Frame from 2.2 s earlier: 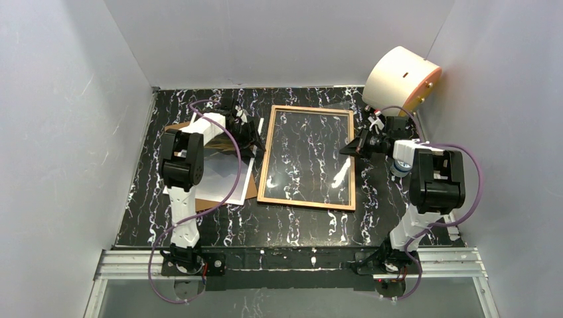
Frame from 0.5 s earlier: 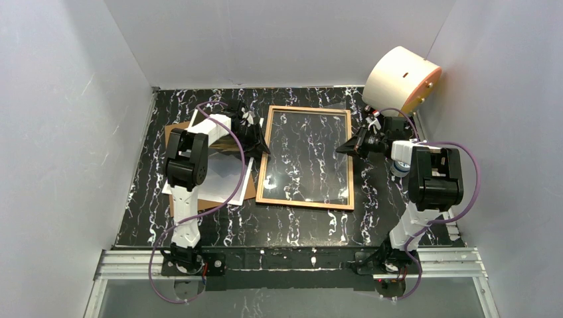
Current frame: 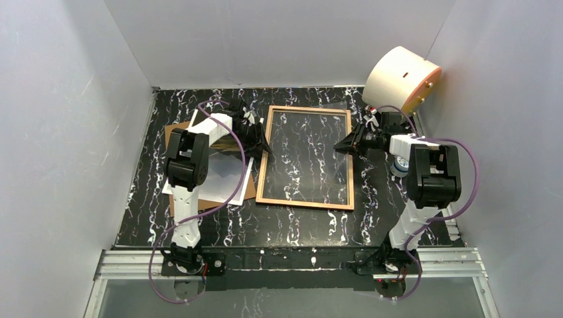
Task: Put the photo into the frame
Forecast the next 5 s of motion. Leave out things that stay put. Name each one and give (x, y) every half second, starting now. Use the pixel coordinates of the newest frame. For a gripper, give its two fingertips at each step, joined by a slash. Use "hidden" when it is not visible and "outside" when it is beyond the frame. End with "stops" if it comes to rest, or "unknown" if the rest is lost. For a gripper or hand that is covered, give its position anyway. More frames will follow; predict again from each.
robot's left gripper: (263, 158)/(271, 153) (260, 158)/(273, 152) (258, 158)/(272, 153) (257, 159)/(271, 153) (258, 159)/(270, 154) (261, 159)/(268, 156) (264, 161)/(271, 157) (258, 157)/(270, 153) (225, 143)/(237, 140) (215, 169)/(223, 166) (216, 170)/(223, 167)
robot's right gripper: (335, 147)/(336, 149) (334, 143)/(340, 151) (337, 140)/(346, 149) (346, 139)/(358, 148) (342, 151)/(351, 157) (342, 151)/(352, 157) (344, 145)/(354, 152) (321, 143)/(331, 150) (264, 141)/(274, 147) (244, 151)/(254, 156) (243, 150)/(254, 155)

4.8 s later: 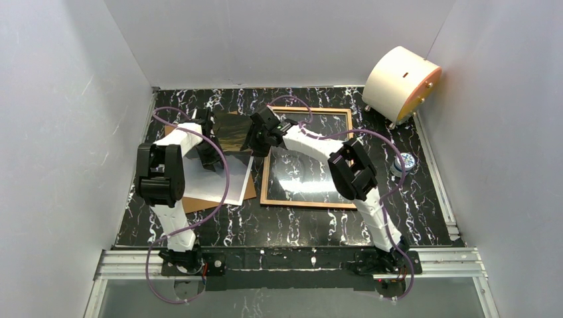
landscape photo with white back: (216, 156) (216, 156) (215, 156) (214, 155) (212, 153) (214, 147) (258, 106) (264, 105) (264, 108) (260, 114) (267, 116)
robot's left gripper: (216, 170)/(223, 167) (216, 170)/(223, 167) (217, 170)/(224, 167) (217, 170)/(224, 167) (217, 170)/(224, 167) (215, 136)/(227, 130) (221, 135)/(238, 122) (234, 144)/(242, 120) (231, 140)/(234, 122) (232, 133)/(232, 126) (230, 117)/(231, 116)
robot's right gripper: (243, 149)/(253, 154) (247, 155)/(257, 159) (243, 154)/(253, 160) (240, 153)/(248, 158) (241, 153)/(241, 153) (242, 144)/(242, 144) (270, 103)/(270, 103) (275, 97)/(275, 97) (278, 98)/(278, 98) (281, 108)/(281, 108) (280, 104)/(287, 118)

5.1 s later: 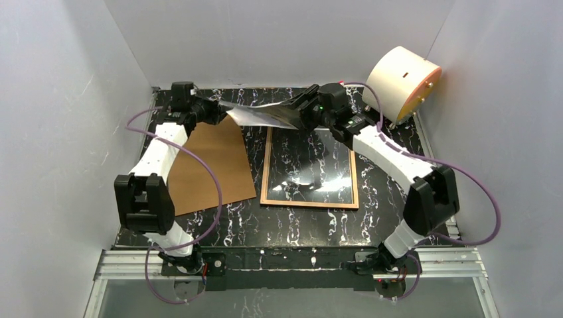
landscape photo with white back: (271, 115) (266, 109) (260, 99) (261, 99) (263, 102) (264, 110) (259, 106) (262, 107) (290, 114) (305, 141) (309, 149)
robot's left gripper: (231, 109)/(231, 108) (243, 86)/(244, 85) (244, 74)/(244, 73) (241, 81)/(241, 80) (237, 83)/(237, 82) (236, 86)/(236, 84) (234, 73)/(234, 45) (218, 64)/(223, 38) (188, 77)/(198, 53) (201, 109)/(215, 88) (232, 127)/(246, 111)
robot's right gripper: (283, 104)/(291, 120) (282, 107)/(297, 107) (259, 148)/(273, 129) (262, 132)/(281, 117) (263, 137)/(281, 122) (273, 127)/(273, 126) (278, 114)/(278, 114) (272, 108)/(272, 108) (308, 105)/(308, 105) (333, 128)/(333, 128) (333, 136)/(333, 136)

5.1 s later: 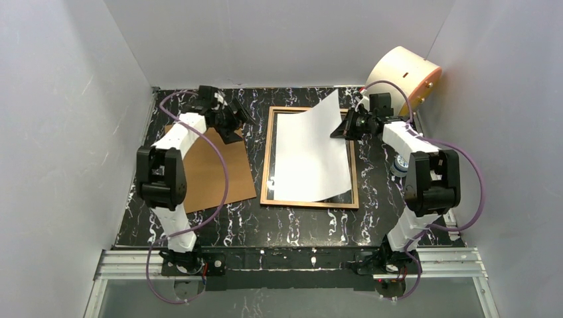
robot's left gripper: (243, 138)/(257, 124) (252, 155)/(265, 144) (256, 154)/(266, 145) (257, 154)/(267, 146) (257, 154)/(267, 146) (257, 154)/(267, 146) (257, 154)/(267, 146) (248, 153)/(261, 144) (235, 149)/(250, 138) (229, 156)/(244, 146) (177, 164)/(200, 151)
robot's right gripper: (331, 136)/(331, 136) (331, 137)/(331, 137) (331, 139)/(331, 139) (330, 143)/(331, 143) (334, 143)/(335, 143) (335, 141)/(335, 141) (331, 140)/(339, 144) (341, 129)/(355, 135) (335, 130)/(347, 137) (281, 152)/(293, 155) (246, 166)/(260, 167)

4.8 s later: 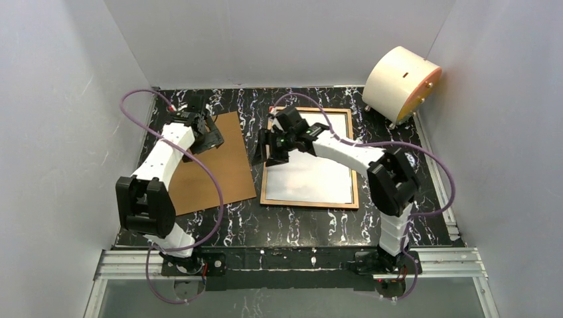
brown backing board: (208, 162) (208, 162) (208, 162) (208, 162) (215, 157) (223, 152) (236, 153) (240, 155) (240, 153) (244, 153) (244, 155)
robot's left gripper: (191, 160)/(215, 147) (162, 167)/(181, 153) (162, 179)/(181, 166) (166, 182)/(183, 167) (172, 181)/(186, 167) (179, 179)/(190, 164) (206, 184)/(215, 169) (205, 181)/(215, 167) (203, 175)/(214, 161) (207, 134)/(222, 119) (245, 118)/(267, 104)
robot's right gripper: (252, 163)/(266, 165) (241, 167)/(256, 168) (243, 166)/(258, 167) (241, 170)/(256, 171) (239, 164)/(253, 167) (240, 146)/(252, 149) (261, 161)/(272, 164) (270, 156)/(275, 158) (271, 153)/(271, 153) (277, 151)/(277, 151) (271, 144)/(271, 144)

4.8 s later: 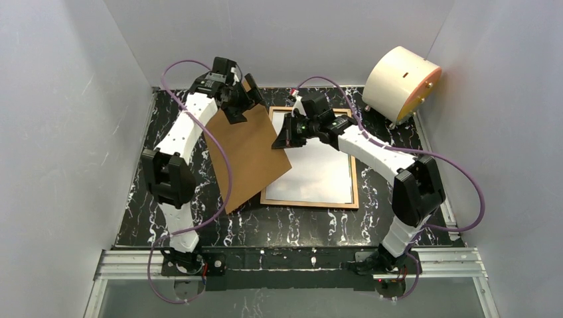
brown backing board: (245, 155) (242, 155) (237, 154) (231, 150) (234, 139) (235, 136) (237, 138) stops
robot's left gripper: (246, 119)/(266, 104) (241, 122)/(263, 110) (241, 117)/(246, 114) (238, 117)/(243, 116) (231, 109)/(232, 109) (227, 110)/(228, 110) (230, 115)/(231, 115) stops
robot's right gripper: (274, 146)/(274, 146) (264, 143)/(264, 143) (255, 141)/(255, 141) (253, 130)/(268, 128) (258, 115)/(272, 114) (255, 113)/(268, 115) (240, 73)/(252, 82) (238, 86)/(251, 96) (241, 99)/(255, 109) (244, 101)/(258, 111) (240, 86)/(253, 96)

